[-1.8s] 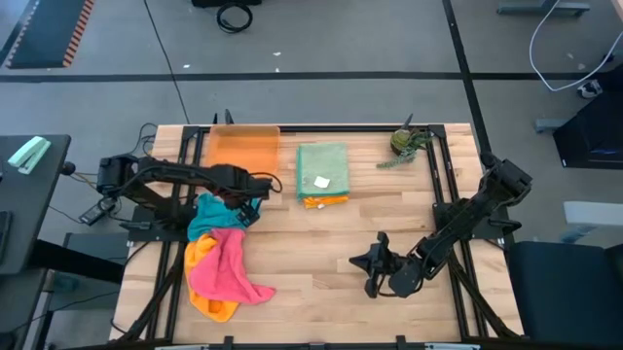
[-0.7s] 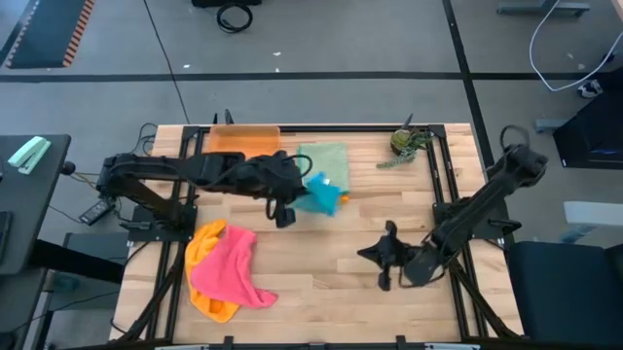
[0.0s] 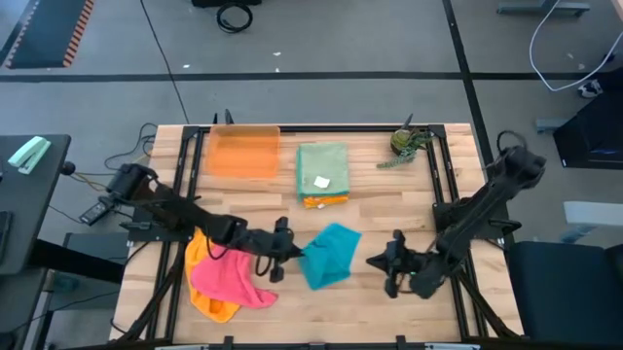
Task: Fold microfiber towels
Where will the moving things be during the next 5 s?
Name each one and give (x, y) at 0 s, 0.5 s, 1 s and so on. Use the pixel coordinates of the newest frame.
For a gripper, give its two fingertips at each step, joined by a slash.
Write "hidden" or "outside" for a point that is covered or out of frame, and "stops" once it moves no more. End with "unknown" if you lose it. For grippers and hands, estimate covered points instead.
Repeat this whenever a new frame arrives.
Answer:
teal microfiber towel: (329, 255) (324, 256) (324, 256) (324, 256) (326, 255) (334, 253) (350, 255) (338, 262) (331, 265) stops
robot's left gripper: (307, 254)/(307, 254) (283, 251)/(281, 266) (311, 254)/(308, 269) (307, 238)/(305, 252) (299, 252)/(299, 253) (316, 258)/(316, 258) (329, 264)/(329, 265) (297, 276)/(297, 276) (293, 276)/(292, 279) stops
robot's right gripper: (366, 260)/(367, 259) (353, 238)/(359, 231) (351, 239)/(358, 231) (350, 241)/(357, 232) (351, 239)/(357, 230) (363, 241)/(363, 240) (385, 235)/(385, 234) (383, 240)/(386, 235) (338, 248)/(343, 241) (334, 253)/(338, 246) (329, 255)/(331, 251)

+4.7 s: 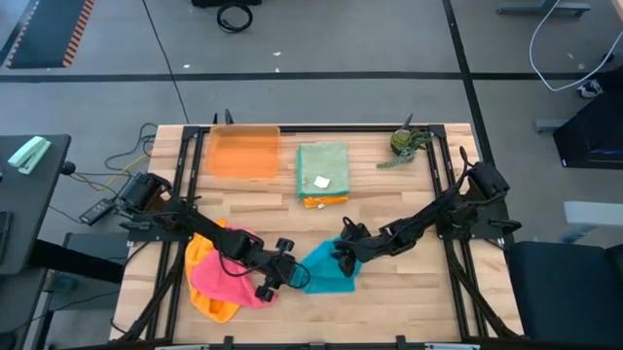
teal microfiber towel: (326, 266) (326, 267) (326, 267) (326, 267) (326, 267) (327, 267) (324, 270) (321, 274) (319, 276) stops
robot's left gripper: (294, 273)/(290, 283) (296, 274)/(292, 283) (300, 272)/(295, 281) (307, 269)/(300, 276) (306, 275)/(301, 281) (306, 282)/(305, 282) (276, 296)/(276, 296) stops
robot's right gripper: (331, 255)/(335, 248) (330, 254)/(331, 252) (331, 253)/(332, 251) (332, 254)/(333, 252) (332, 254)/(333, 252) (333, 254)/(333, 252) (347, 235)/(349, 231) (326, 255)/(331, 245) (326, 263)/(331, 252) (318, 266)/(323, 256) (323, 261)/(328, 250)

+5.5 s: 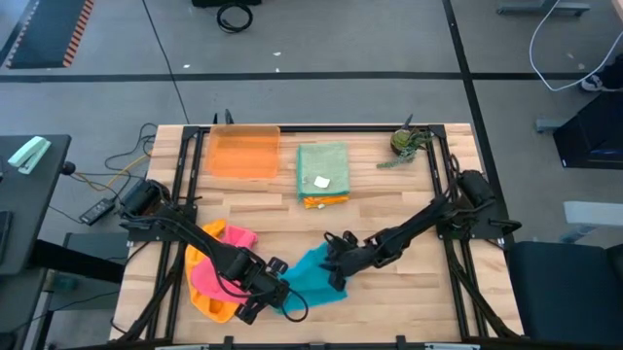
teal microfiber towel: (312, 279) (319, 274) (316, 274) (313, 274) (311, 273) (312, 280) (319, 258) (326, 241) (331, 238) (336, 235) (337, 234)
robot's left gripper: (273, 299)/(272, 300) (273, 296)/(273, 296) (277, 269)/(277, 269) (280, 275)/(280, 276) (280, 275)/(280, 276) (280, 275)/(280, 276) (281, 275)/(281, 276) (288, 272)/(283, 283) (323, 228)/(320, 238) (326, 223)/(320, 230) (327, 220)/(320, 226)
robot's right gripper: (322, 267)/(325, 259) (343, 240)/(343, 240) (358, 219)/(358, 219) (342, 254)/(345, 247) (337, 263)/(340, 255) (336, 271)/(336, 271) (348, 230)/(348, 230) (359, 219)/(359, 219) (357, 224)/(358, 224) stops

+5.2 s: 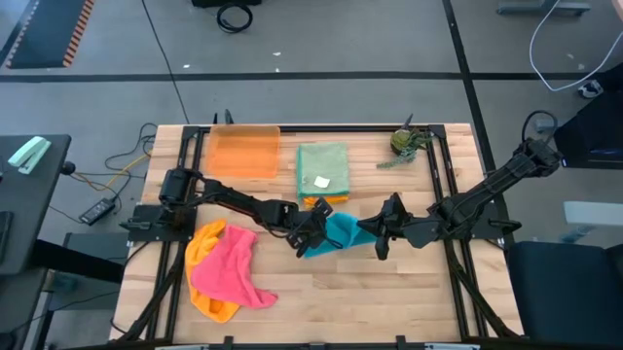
teal microfiber towel: (337, 234) (337, 234) (338, 216) (339, 205) (338, 222) (337, 240) (336, 254) (335, 256) (335, 259) (331, 268) (330, 273)
robot's left gripper: (326, 220)/(320, 227) (324, 220)/(322, 222) (318, 216)/(318, 216) (308, 174)/(308, 174) (302, 264)/(301, 264) (304, 280)/(304, 280) (305, 281)/(305, 282) (305, 281)/(305, 282) (305, 281)/(305, 282) (296, 310)/(296, 310) (288, 309)/(288, 310)
robot's right gripper: (357, 224)/(358, 224) (358, 224)/(358, 224) (371, 213)/(371, 213) (380, 181)/(380, 181) (382, 266)/(382, 266) (388, 293)/(391, 285) (391, 302)/(386, 288) (386, 302)/(381, 291) (381, 296)/(380, 294) (381, 291)/(381, 290) (379, 276)/(379, 276)

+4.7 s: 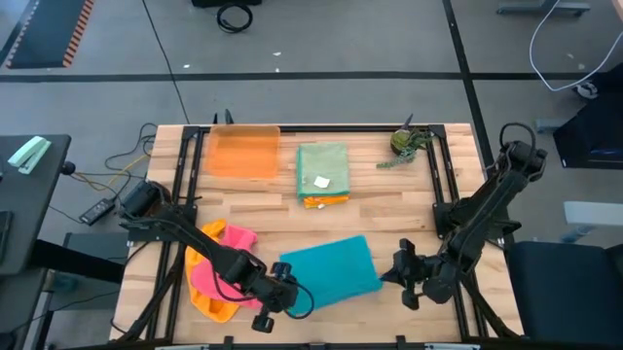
teal microfiber towel: (329, 273) (330, 272) (330, 269) (330, 266) (330, 263) (331, 262) (337, 257) (340, 253) (340, 253) (341, 254) (339, 259)
robot's left gripper: (287, 308)/(287, 309) (287, 293)/(287, 294) (283, 267)/(283, 268) (283, 260)/(283, 263) (283, 247)/(283, 254) (307, 265)/(307, 266) (316, 268)/(316, 269) (336, 264)/(336, 265) (329, 265)/(329, 266) (320, 264)/(319, 265) (317, 276)/(317, 277)
robot's right gripper: (382, 278)/(382, 278) (371, 262)/(371, 262) (367, 242)/(367, 241) (365, 237)/(366, 235) (365, 254)/(367, 247) (364, 272)/(364, 272) (375, 245)/(375, 245) (368, 229)/(369, 229) (349, 265)/(349, 265) (340, 279)/(340, 279) (341, 291)/(341, 291)

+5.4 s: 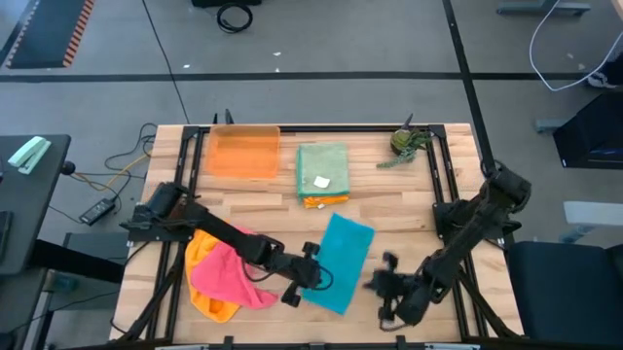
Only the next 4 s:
robot's left gripper: (321, 281)/(321, 282) (319, 280)/(319, 280) (323, 282)/(322, 282) (326, 258)/(326, 259) (323, 264)/(323, 264) (326, 253)/(326, 255) (321, 280)/(320, 282) (318, 289)/(317, 290) (318, 285)/(318, 285)
robot's right gripper: (362, 287)/(362, 286) (359, 265)/(359, 265) (362, 270)/(362, 269) (355, 279)/(355, 279) (357, 297)/(357, 297) (362, 302)/(362, 302) (361, 306)/(361, 306) (347, 318)/(347, 318) (351, 316)/(351, 316)

